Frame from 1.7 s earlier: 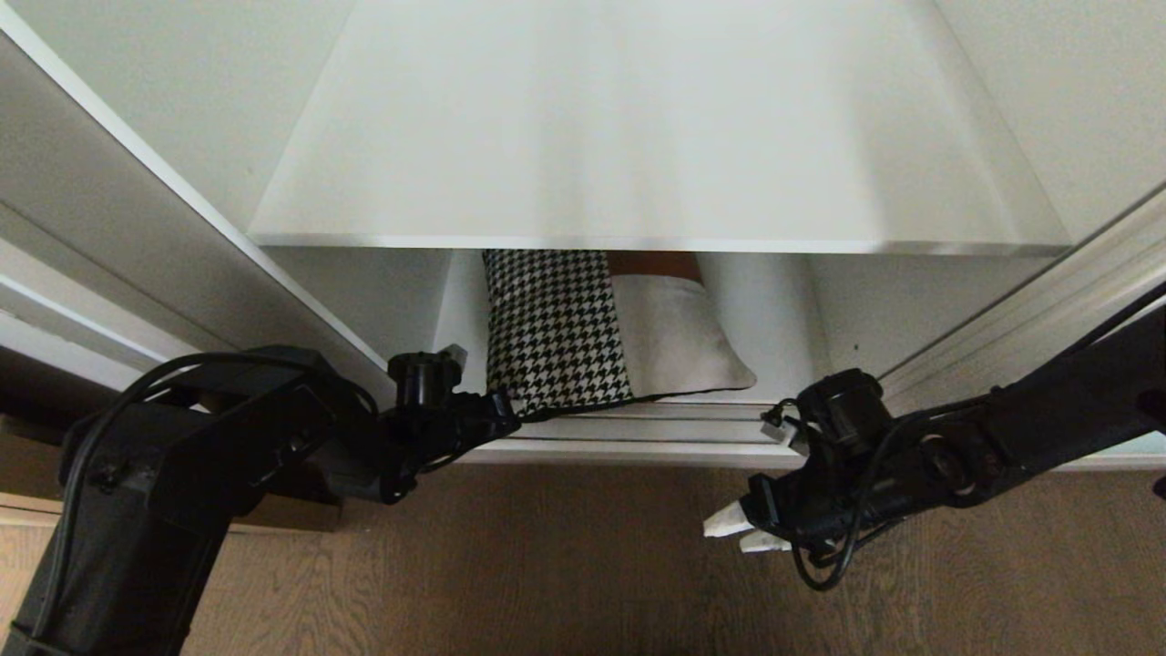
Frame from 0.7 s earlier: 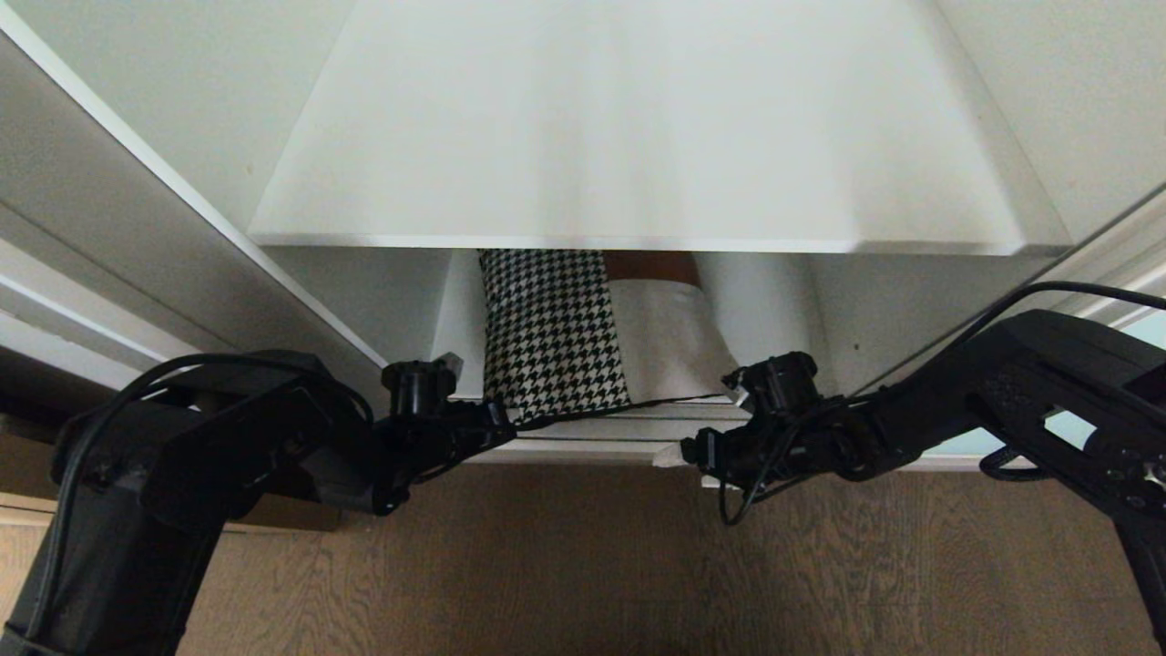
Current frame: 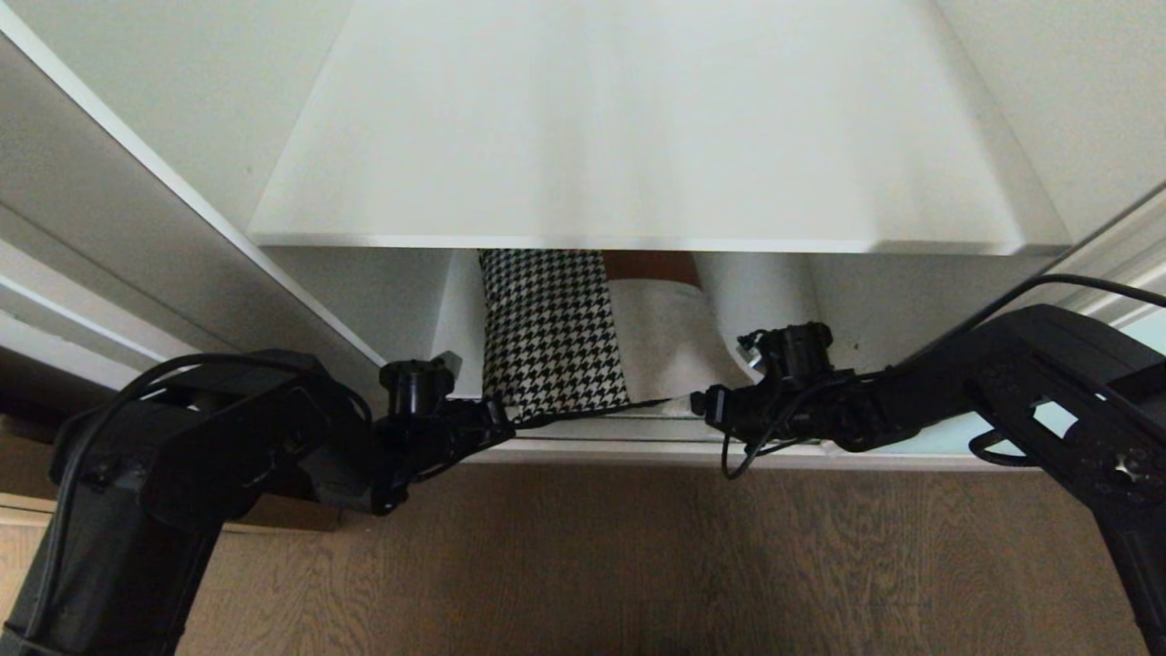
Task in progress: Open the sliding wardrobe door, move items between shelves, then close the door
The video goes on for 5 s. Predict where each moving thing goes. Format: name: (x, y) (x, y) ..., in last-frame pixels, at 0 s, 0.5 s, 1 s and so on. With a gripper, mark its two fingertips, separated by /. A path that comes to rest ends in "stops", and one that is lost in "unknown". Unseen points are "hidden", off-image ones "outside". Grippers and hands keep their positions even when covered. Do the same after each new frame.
houndstooth patchwork cushion: (603, 323) (603, 323) (603, 323) (603, 323) (603, 323) (603, 323) (612, 339) (624, 359) (636, 380) (635, 406) (647, 436)
robot's left gripper: (511, 410)/(513, 409) (511, 410)/(514, 409) (511, 409)/(513, 408) (510, 410)/(512, 409) (510, 410)/(512, 409) (510, 409)/(512, 408) (510, 408)/(512, 407) (511, 424)/(514, 423) (505, 433)/(508, 433) (489, 414)/(492, 413) (462, 371)/(466, 371)
robot's right gripper: (671, 399)/(715, 422) (674, 380)/(716, 403) (691, 388)/(734, 411) (705, 364)/(747, 387) (711, 352)/(753, 375) (724, 360)/(744, 372) (729, 385)/(731, 386) (732, 418)/(734, 419) (745, 444)/(747, 445) (763, 444)/(765, 446) (812, 442)/(814, 444)

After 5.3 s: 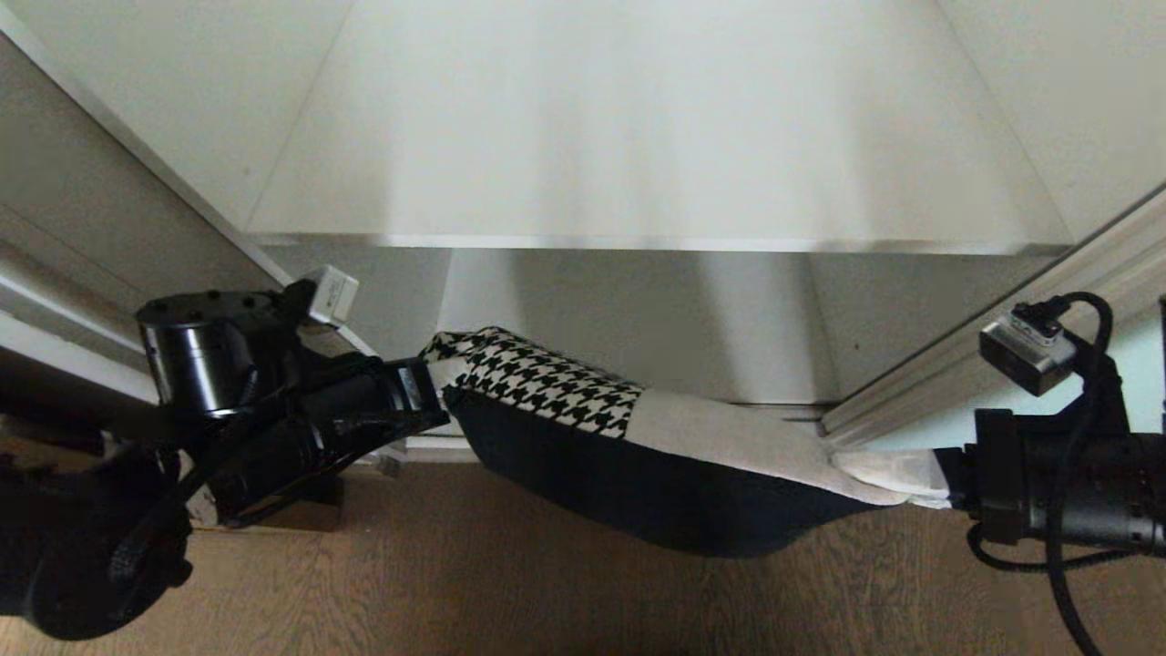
houndstooth patchwork cushion: (659, 454) (689, 480) (704, 501) (706, 493) (701, 498) (697, 503) (694, 504) (692, 498) (688, 508) (685, 517) (683, 526)
robot's left gripper: (453, 358)/(457, 358) (454, 388)/(458, 388) (436, 388)/(440, 388) (428, 377)/(433, 377) (434, 375)/(438, 376) (448, 382)/(452, 382) (435, 382)/(439, 383) (419, 362)/(424, 362) (415, 355)/(419, 355) stops
robot's right gripper: (845, 446)/(847, 448) (922, 463)/(923, 465) (950, 488)/(949, 490) (963, 488)/(961, 490) (958, 491)/(957, 493) (941, 491)/(940, 493) (940, 489)/(939, 491) (942, 489)/(941, 491) stops

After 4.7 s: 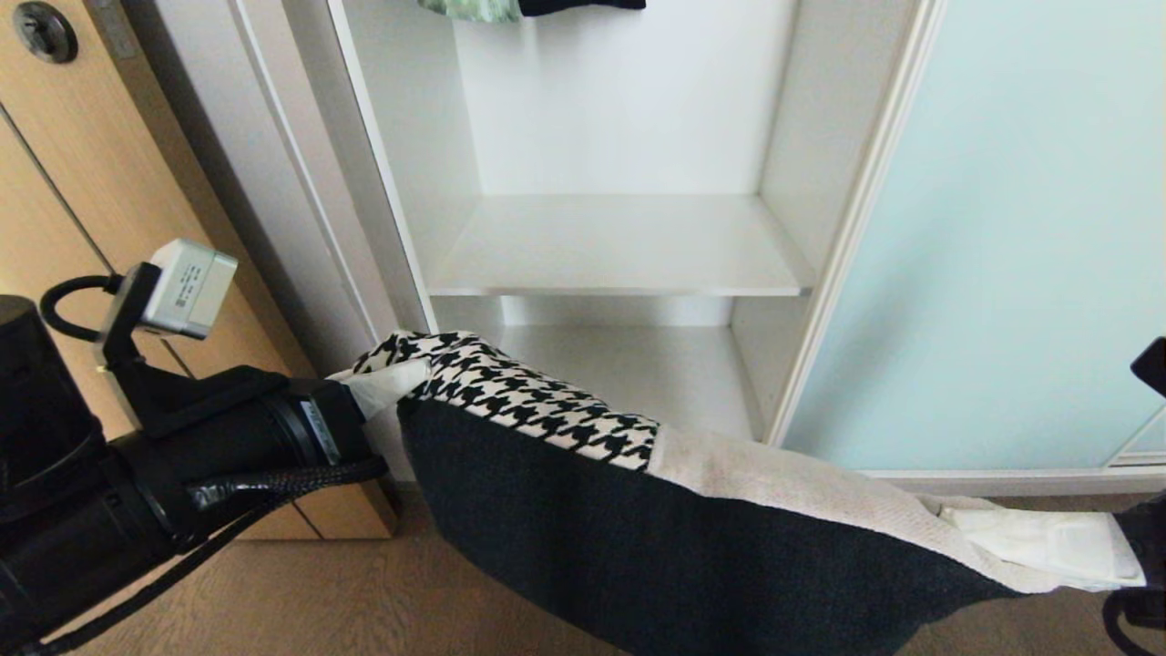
houndstooth patchwork cushion: (683, 521) (683, 530) (683, 539) (680, 548) (676, 556) (674, 554) (672, 552) (669, 549) (651, 489) (638, 399) (623, 323)
robot's left gripper: (411, 356)/(416, 356) (412, 358)/(417, 358) (413, 359)/(417, 360) (413, 367)/(417, 367) (412, 372)/(417, 372) (413, 371)/(417, 371) (415, 376)/(420, 377) (418, 387)/(422, 388) (411, 351)/(415, 352) (421, 252)/(426, 251) (451, 191)/(455, 190)
robot's right gripper: (950, 488)/(949, 490) (949, 489)/(948, 491) (947, 490)/(947, 492) (942, 489)/(942, 491) (945, 477)/(944, 479) (944, 477)/(943, 480) (937, 481)/(937, 483) (930, 474)/(929, 476) (888, 396)/(888, 399) (849, 201)/(850, 206) (786, 139)/(787, 143)

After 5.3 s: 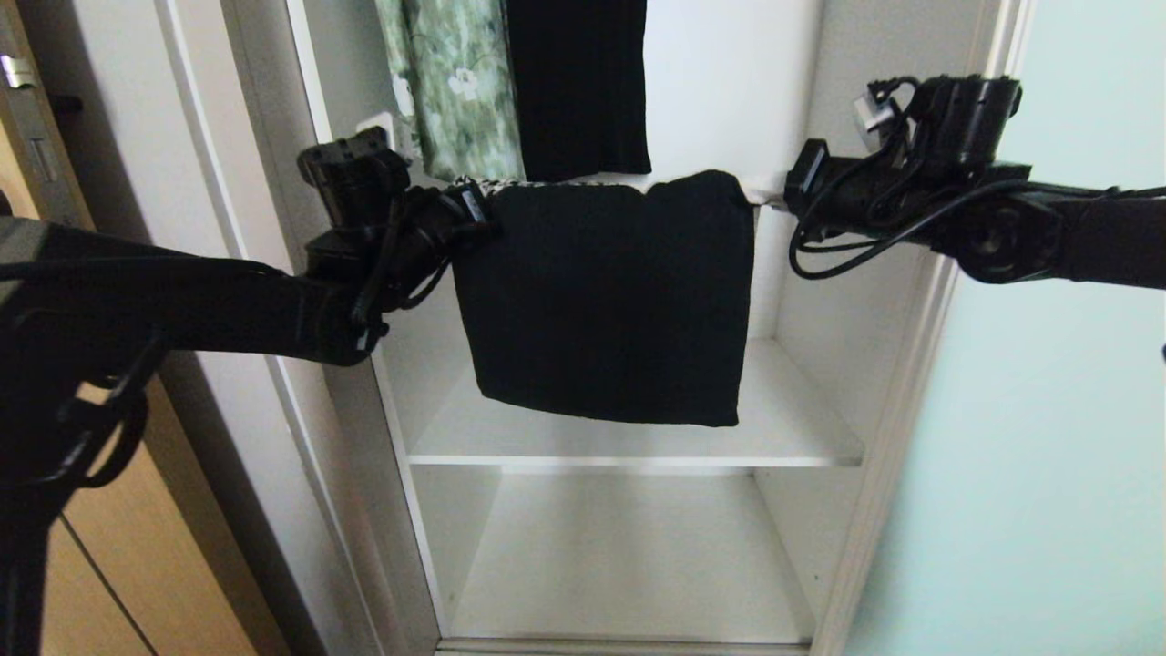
houndstooth patchwork cushion: (609, 299) (612, 337) (619, 365) (616, 366) stops
robot's left gripper: (466, 189)/(470, 188) (486, 270)/(489, 269) (499, 356)/(502, 355) (490, 362)/(493, 362) (490, 377)/(493, 377) (491, 388)/(494, 387) (495, 384)/(498, 384) (494, 372)/(497, 371) (484, 376)/(498, 374) (470, 357)/(508, 350) (459, 338)/(504, 331)
robot's right gripper: (753, 168)/(755, 170) (735, 256)/(736, 257) (739, 323)/(741, 325) (743, 337)/(744, 339) (735, 372)/(736, 373) (733, 375)/(734, 376) (735, 372)/(737, 373) (728, 363)/(742, 373) (719, 359)/(746, 377) (726, 347)/(757, 367) (740, 335)/(770, 352)

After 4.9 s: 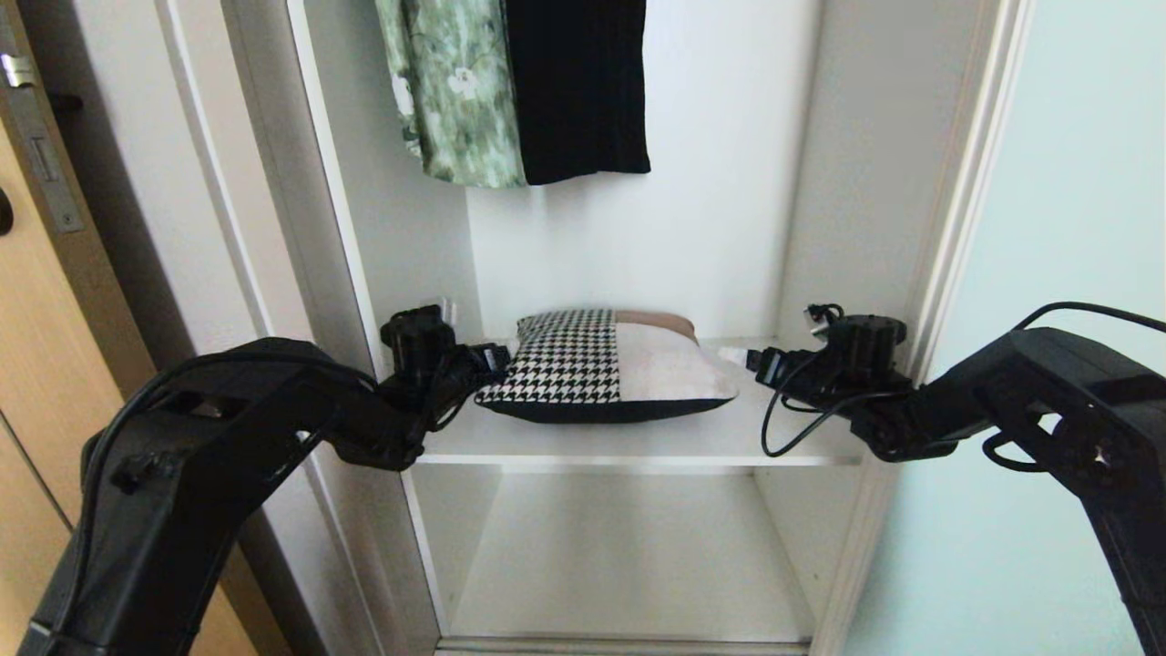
robot's left gripper: (461, 345)/(508, 337) (464, 323)/(488, 321) (433, 301)/(434, 300) (277, 314)/(279, 314) (38, 455)/(41, 454) outside outside outside stops
robot's right gripper: (733, 339)/(766, 357) (754, 335)/(770, 343) (771, 363)/(772, 363) (855, 425)/(856, 425) (988, 543)/(989, 543) outside outside outside outside outside outside

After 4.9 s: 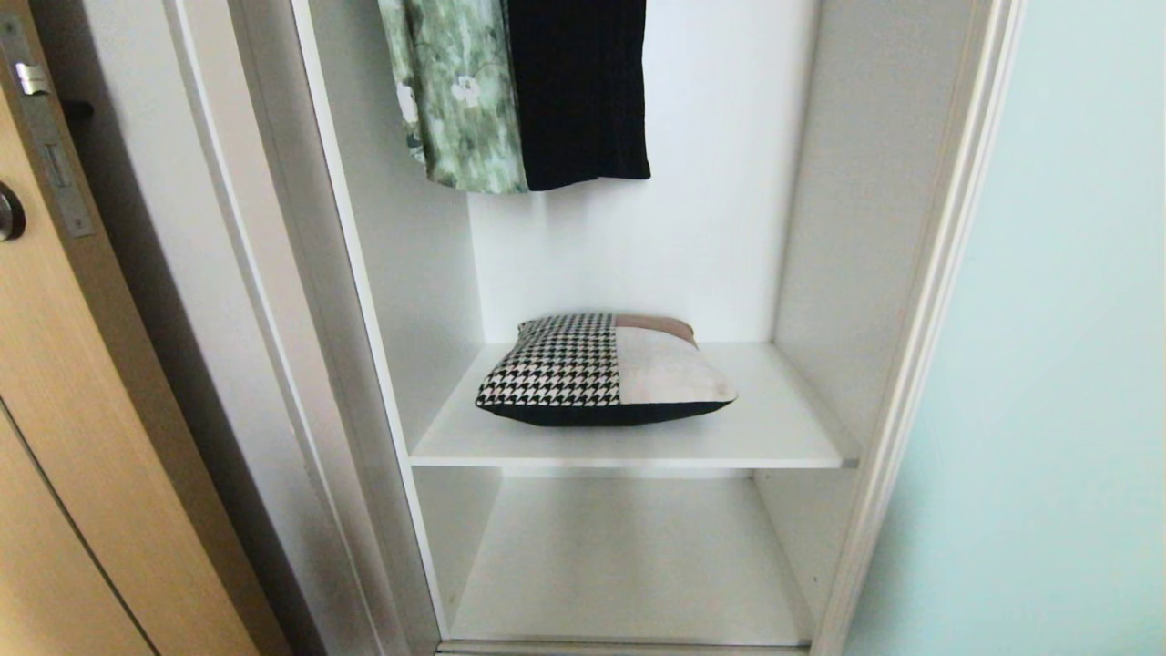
robot's right gripper: outside outside outside outside outside outside outside outside outside (1097, 206)/(1098, 208) (1037, 246)/(1038, 248)

